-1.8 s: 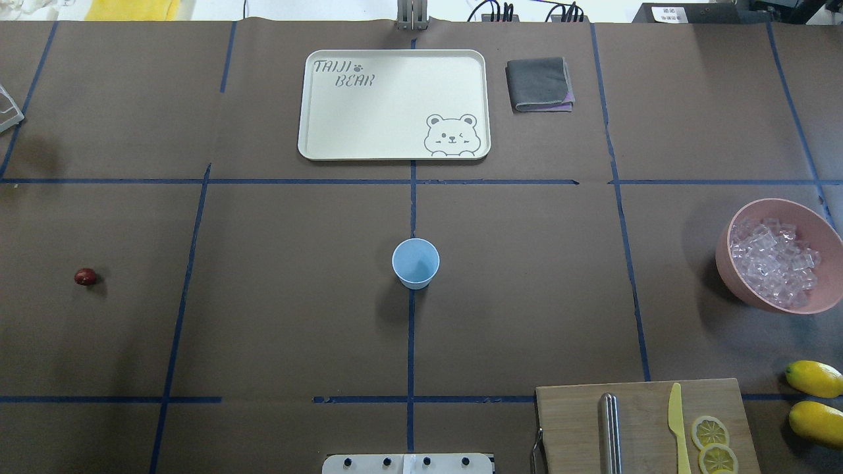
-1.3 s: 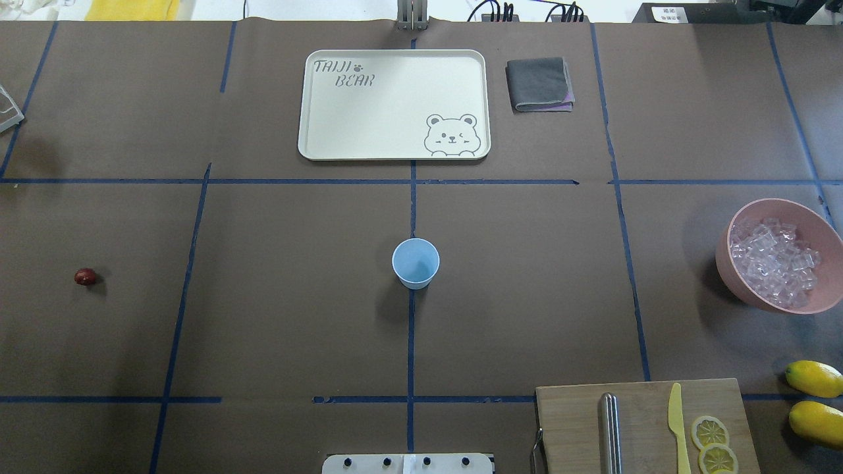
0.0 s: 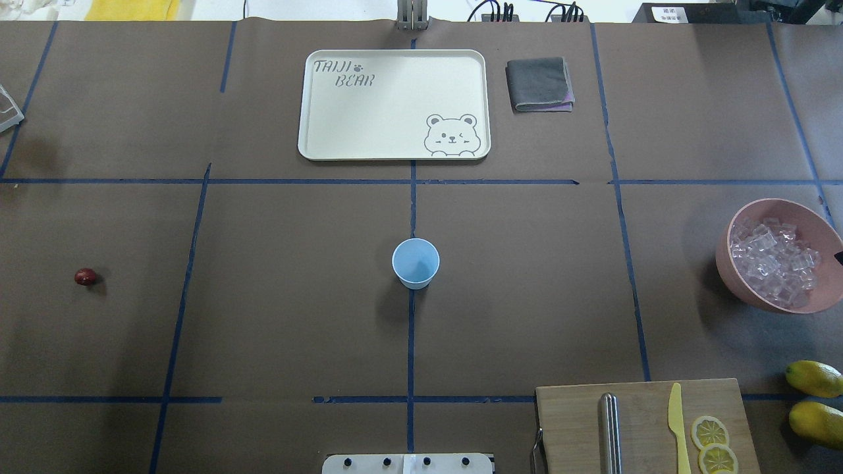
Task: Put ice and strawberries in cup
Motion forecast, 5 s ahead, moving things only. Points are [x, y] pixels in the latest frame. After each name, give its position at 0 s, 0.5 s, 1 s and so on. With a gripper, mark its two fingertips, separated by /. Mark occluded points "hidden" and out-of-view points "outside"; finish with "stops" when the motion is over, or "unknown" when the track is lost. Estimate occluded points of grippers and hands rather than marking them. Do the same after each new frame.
clear ice cube: [790, 273] [790, 273] [790, 273] [790, 273] [790, 273] [790, 273] [789, 270] [790, 264] [785, 219] [678, 182] [515, 212]
right gripper: [835, 257]/[842, 262] [804, 265]/[817, 272] [792, 268]/[805, 276] [787, 271]/[798, 278] [788, 270]/[797, 277] [785, 267]/[793, 274] [785, 265]/[793, 272] [786, 259]/[795, 265] [783, 213]/[791, 220] [671, 174]/[684, 181] [505, 207]/[524, 210]

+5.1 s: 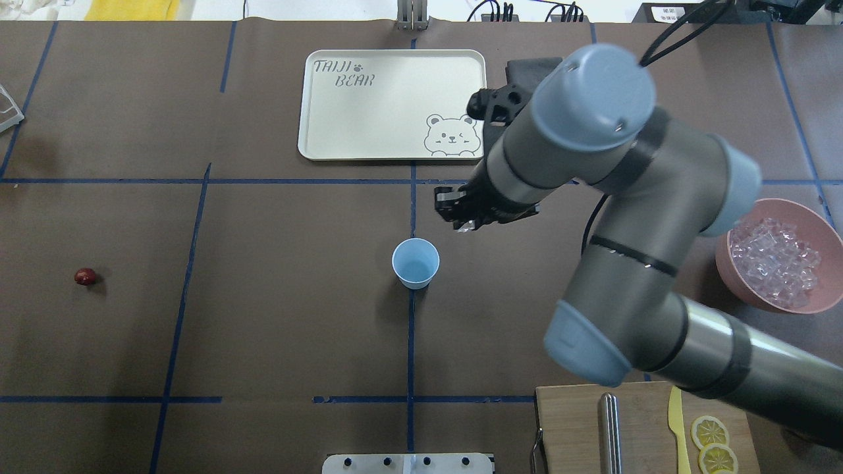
clear ice cube: [464, 225] [415, 254] [406, 263] [416, 271] stops
right gripper: [453, 221]/[474, 222] [404, 249]/[426, 252] [396, 252]/[420, 255] [423, 243]/[454, 246] [564, 221]/[590, 220] [692, 231]/[710, 233] [738, 260]/[752, 265] [746, 271]/[760, 276] [750, 272]/[763, 277] stops

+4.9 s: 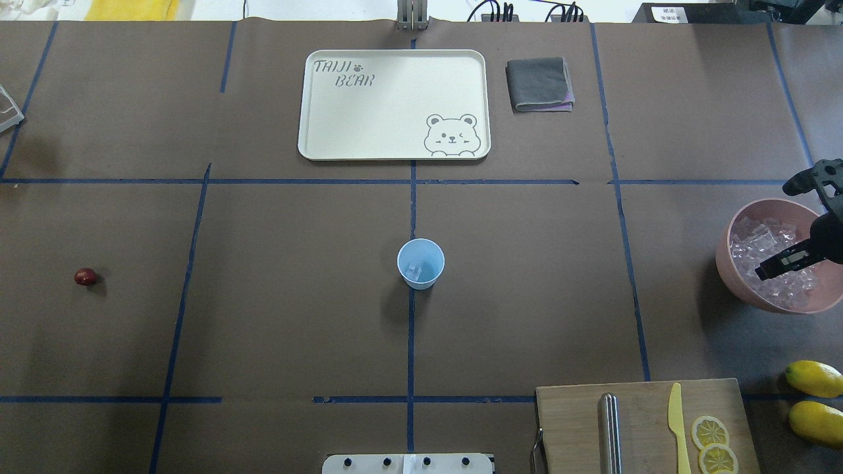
clear ice cube: [760, 275] [760, 274] [764, 265] [733, 226] [617, 217] [480, 236] [431, 246] [416, 250] [423, 266] [428, 273] [428, 273]
right gripper: [756, 271]/[765, 278] [756, 270]/[765, 277] [760, 261]/[769, 269] [730, 221]/[740, 231] [609, 213]/[625, 220] [469, 231]/[489, 237] [420, 240]/[442, 245] [404, 244]/[427, 248] [399, 245]/[428, 249] [425, 234]/[453, 237] [542, 204]/[566, 204]

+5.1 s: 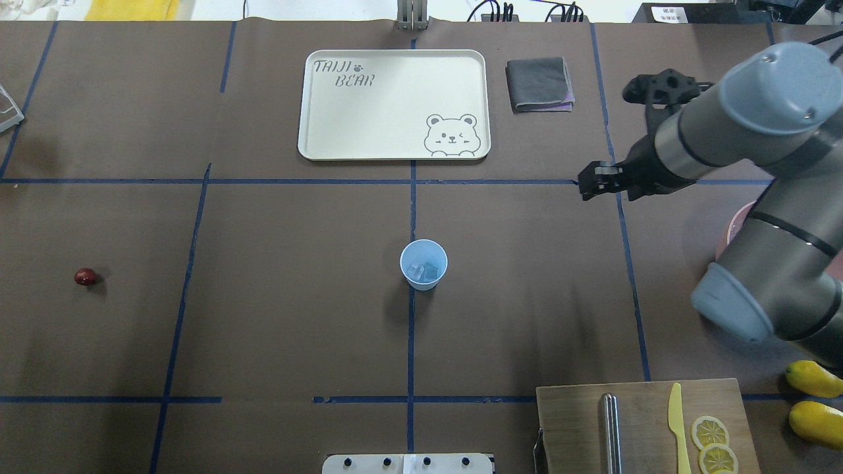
clear ice cube: hidden [755, 252] [755, 252] [755, 252] [755, 252] [755, 252] [755, 252] [757, 250] [756, 244] [739, 221] [654, 205]
right gripper: [582, 195]/[605, 194] [710, 202]/[727, 204] [753, 229]/[769, 239] [752, 237]/[768, 246] [751, 241]/[767, 250] [749, 243]/[765, 252] [748, 245]/[763, 254] [751, 244]/[765, 254] [751, 237]/[764, 247] [734, 215]/[747, 223] [649, 200]/[664, 204]

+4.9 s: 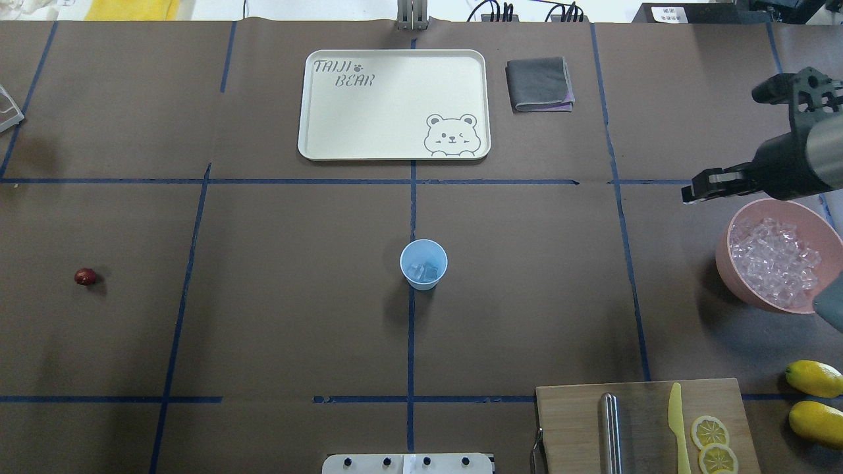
clear ice cube: [688, 200] [562, 219] [457, 258] [425, 265] stops
left gripper: outside outside outside outside outside outside outside outside [51, 254]/[13, 261] [92, 269]/[39, 275] [108, 273]/[61, 277]
right gripper: [682, 195]/[697, 199] [555, 214]/[573, 218] [446, 249]/[465, 257] [412, 257]/[433, 264] [404, 257]/[427, 262] [399, 256]/[432, 263] [441, 243]/[490, 254] [554, 214]/[609, 229] [655, 198]/[714, 212] [711, 198]/[770, 207] [714, 197]/[772, 206]

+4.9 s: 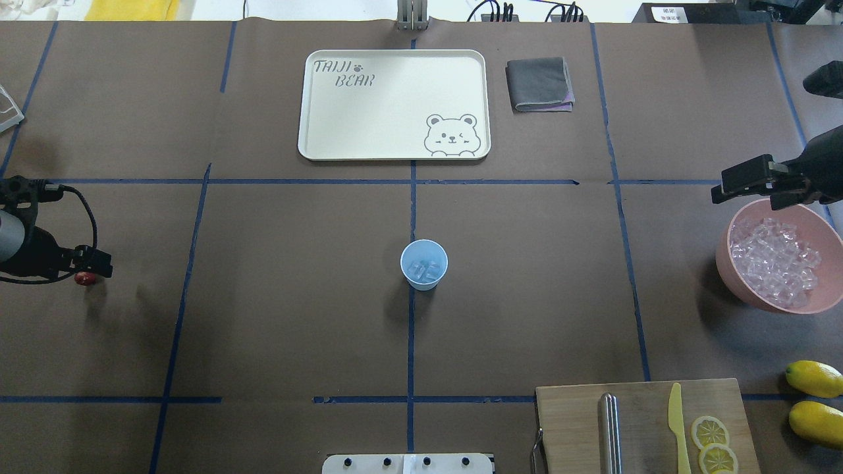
red strawberry: [86, 276] [86, 276] [86, 276] [141, 249] [282, 251] [377, 264] [416, 264] [423, 267] [416, 266] stops
left gripper: [109, 273]/[58, 276] [106, 274]/[68, 278] [102, 276]/[78, 279] [155, 249]/[133, 253] [296, 250]/[274, 254] [391, 260]/[369, 266] [430, 260]/[408, 266] [449, 252]/[417, 260] [401, 218]/[363, 230] [293, 185]/[255, 196] [123, 178]/[90, 182]
right gripper: [714, 198]/[772, 207] [713, 196]/[771, 206] [712, 195]/[769, 204] [719, 189]/[778, 199] [769, 197]/[819, 206] [803, 205]/[842, 214] [809, 207]/[842, 216] [811, 208]/[842, 217] outside outside outside

